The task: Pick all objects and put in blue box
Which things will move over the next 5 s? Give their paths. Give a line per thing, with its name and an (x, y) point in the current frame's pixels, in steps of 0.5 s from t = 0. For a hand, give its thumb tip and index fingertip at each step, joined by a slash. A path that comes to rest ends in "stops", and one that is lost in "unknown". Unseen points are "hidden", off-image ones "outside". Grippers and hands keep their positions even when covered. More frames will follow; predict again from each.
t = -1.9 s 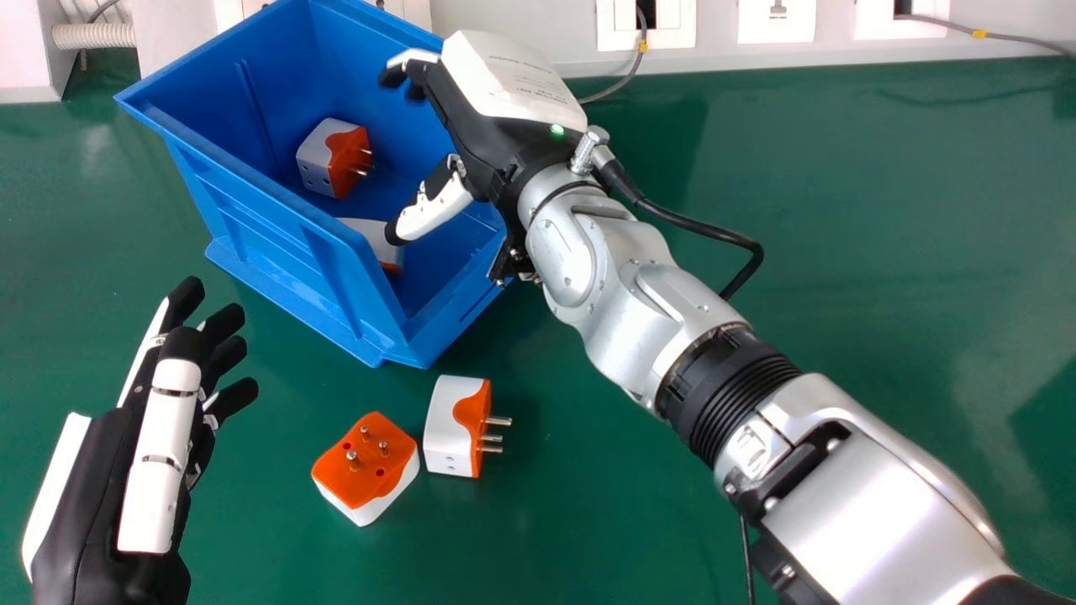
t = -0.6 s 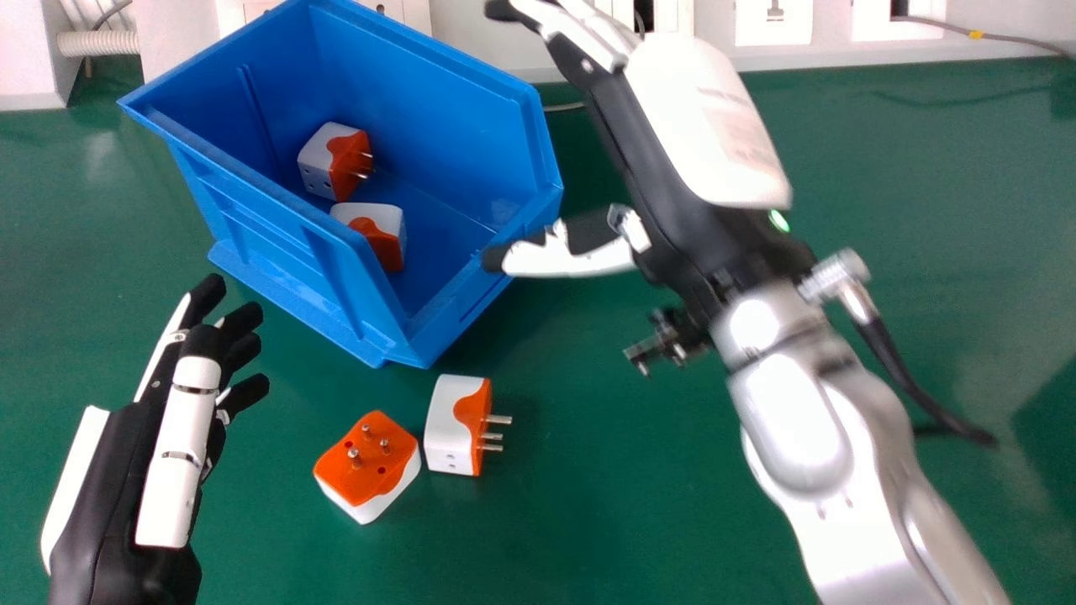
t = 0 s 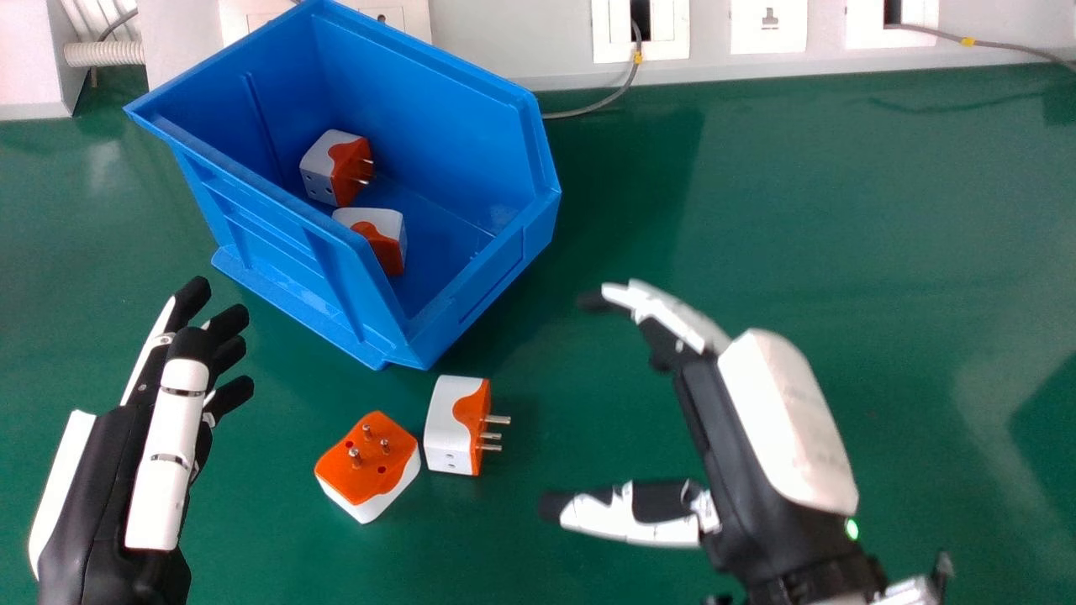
right robot hand: (545, 506)/(583, 302) (525, 580)/(546, 395) (509, 568)/(528, 402) (502, 540)/(519, 377) (494, 511)/(510, 353) (477, 510)/(493, 356) (463, 503)/(476, 349) (455, 484)/(465, 331) (452, 481)/(459, 329) (451, 490)/(452, 338) (446, 500)/(444, 356)

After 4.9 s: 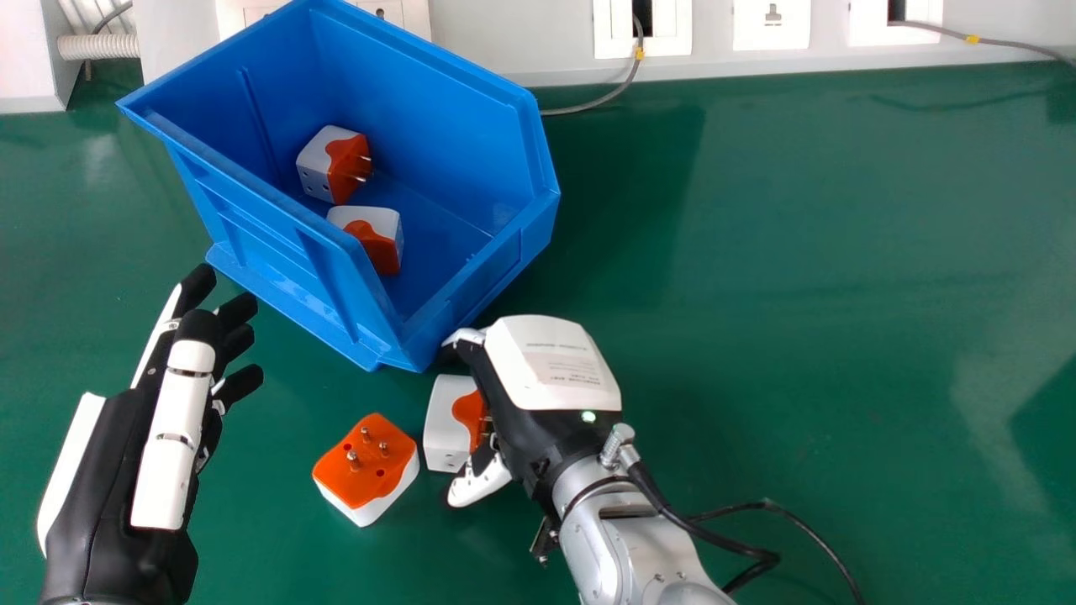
white and orange plug adapter: (459, 425) (467, 433) (473, 438) (469, 437) (487, 434) (522, 428) (521, 421) (527, 391) (538, 338) (543, 246) (505, 161)
right robot hand: (446, 499)/(444, 351) (447, 506)/(446, 375) (449, 511)/(446, 394) (449, 513)/(439, 395) (466, 510)/(458, 390) (495, 501)/(495, 383) (489, 497)/(495, 371) (487, 469)/(499, 343) (489, 418)/(506, 290) (486, 329)/(506, 196) (453, 245)/(467, 114)

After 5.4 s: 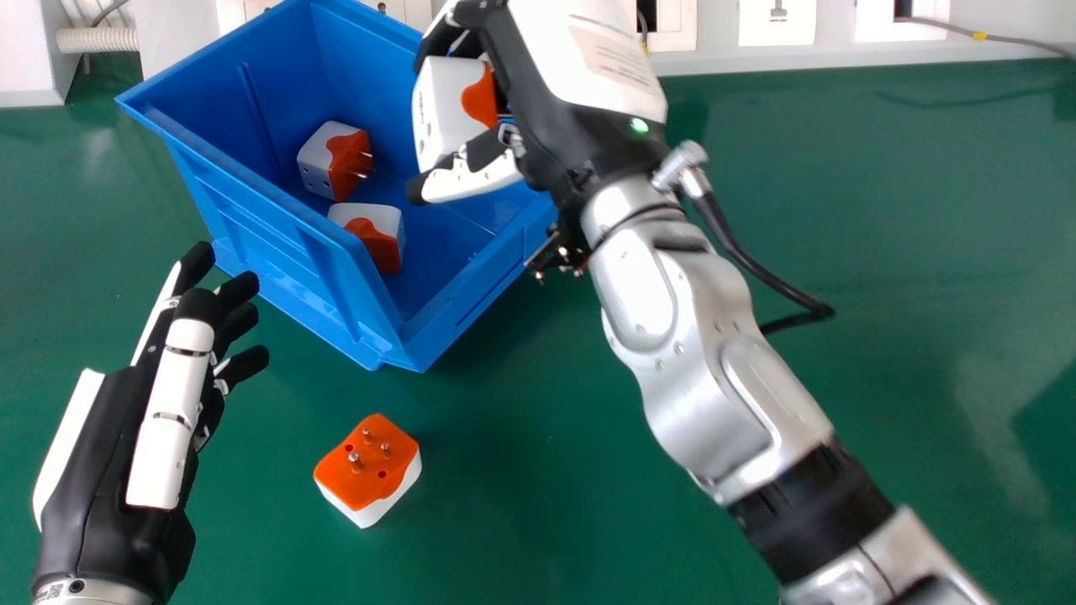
white and orange plug adapter: (457, 108) (420, 143) (442, 188) (431, 186) (418, 200) (405, 230) (405, 269) stops
white and orange plug adapter: (365, 240) (365, 240) (365, 240) (365, 240) (363, 239) (358, 231) (350, 207) stops
left robot hand: (198, 296)/(203, 249) (188, 297)/(195, 245) (177, 314)/(185, 264) (179, 324)/(184, 273) (178, 336)/(184, 284) (177, 344)/(185, 292) (179, 337)/(187, 283) (179, 335)/(187, 281) (176, 336)/(182, 282) (162, 334)/(165, 281) (142, 331)/(137, 280)
right robot hand: (414, 192)/(420, 64) (397, 223)/(385, 97) (422, 262)/(409, 146) (412, 261)/(395, 144) (405, 273)/(379, 158) (403, 286)/(362, 164) (417, 274)/(353, 102) (429, 258)/(376, 74) (448, 221)/(417, 21) (499, 296)/(461, 52) (547, 490)/(477, 268)

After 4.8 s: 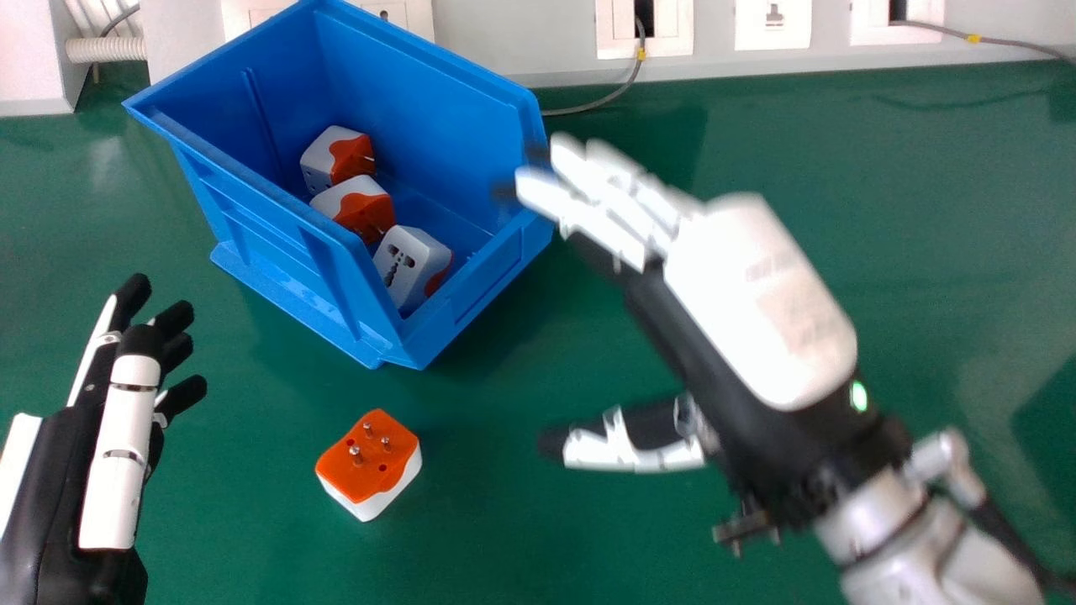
white and orange plug adapter: (366, 467) (366, 467) (366, 467) (366, 467) (366, 467) (366, 467) (368, 465) (373, 461) (380, 457) (387, 452) (399, 462)
right robot hand: (543, 444)/(496, 192) (554, 559)/(449, 382) (496, 603)/(354, 505) (387, 598)/(244, 505) (351, 568)/(206, 454) (376, 573)/(233, 462) (399, 578)/(274, 474) (405, 567)/(290, 467) (401, 559)/(293, 464) (398, 551)/(295, 462) (405, 558)/(312, 484)

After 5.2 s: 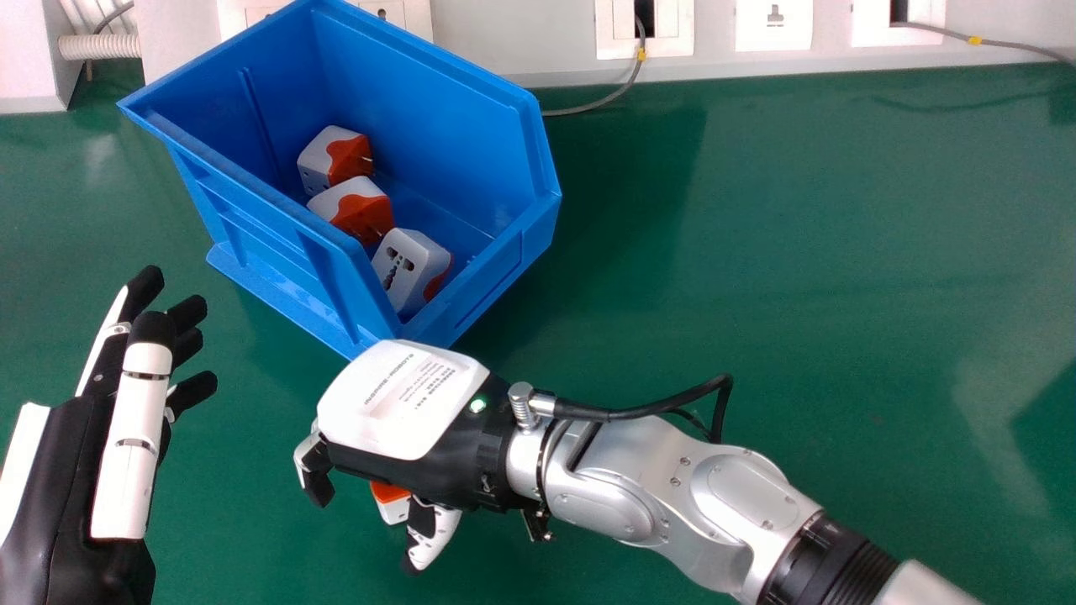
white and orange plug adapter: (405, 471) (427, 486) (428, 487) (433, 493) (438, 500) (437, 490) (449, 469) stops
left robot hand: (153, 318)/(151, 272) (153, 314)/(155, 271) (155, 313)/(161, 269) (158, 308)/(163, 264) (159, 300)/(163, 257) stops
right robot hand: (410, 565)/(323, 499) (407, 586)/(340, 519) (406, 585)/(344, 522) (412, 581)/(354, 521) (427, 576)/(365, 515) (452, 577)/(360, 495) (477, 595)/(333, 465) (487, 601)/(331, 461) (500, 589)/(347, 449) (501, 587)/(361, 450) (503, 580)/(369, 451)

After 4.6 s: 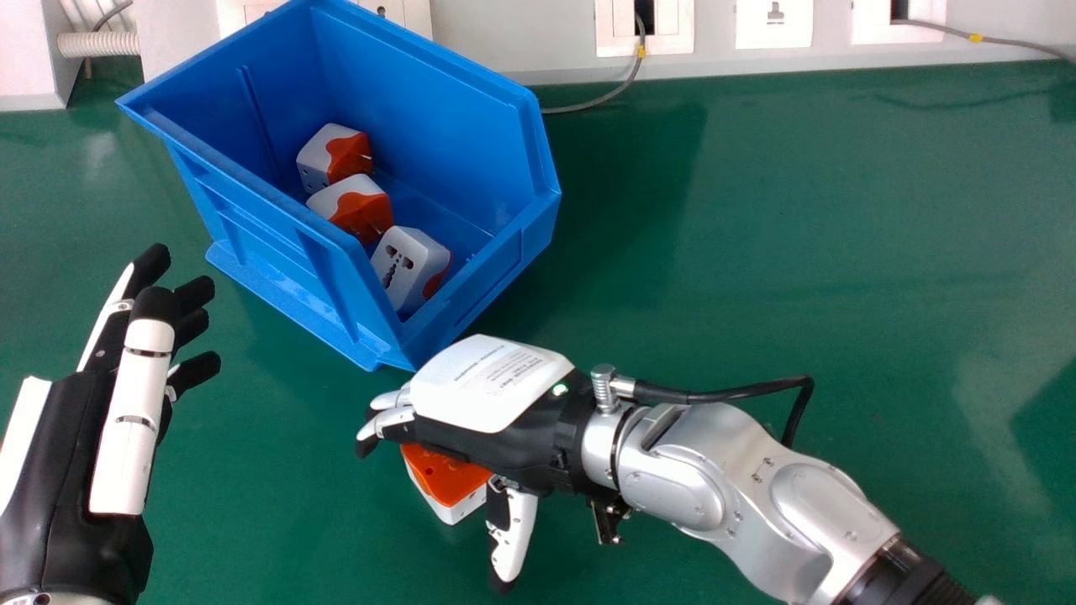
white and orange plug adapter: (451, 467) (449, 466) (448, 465) (445, 464) (437, 464) (438, 463) (445, 468) (449, 472) (457, 477) (500, 436) (522, 313)
right robot hand: (501, 586)/(363, 450) (504, 578)/(370, 452) (507, 570)/(378, 453) (507, 563)/(382, 453) (494, 559)/(377, 447) (478, 542)/(381, 441) (474, 536)/(392, 447) (471, 535)/(399, 447) (474, 545)/(405, 441) (505, 515)/(448, 386) (515, 397)/(472, 253)

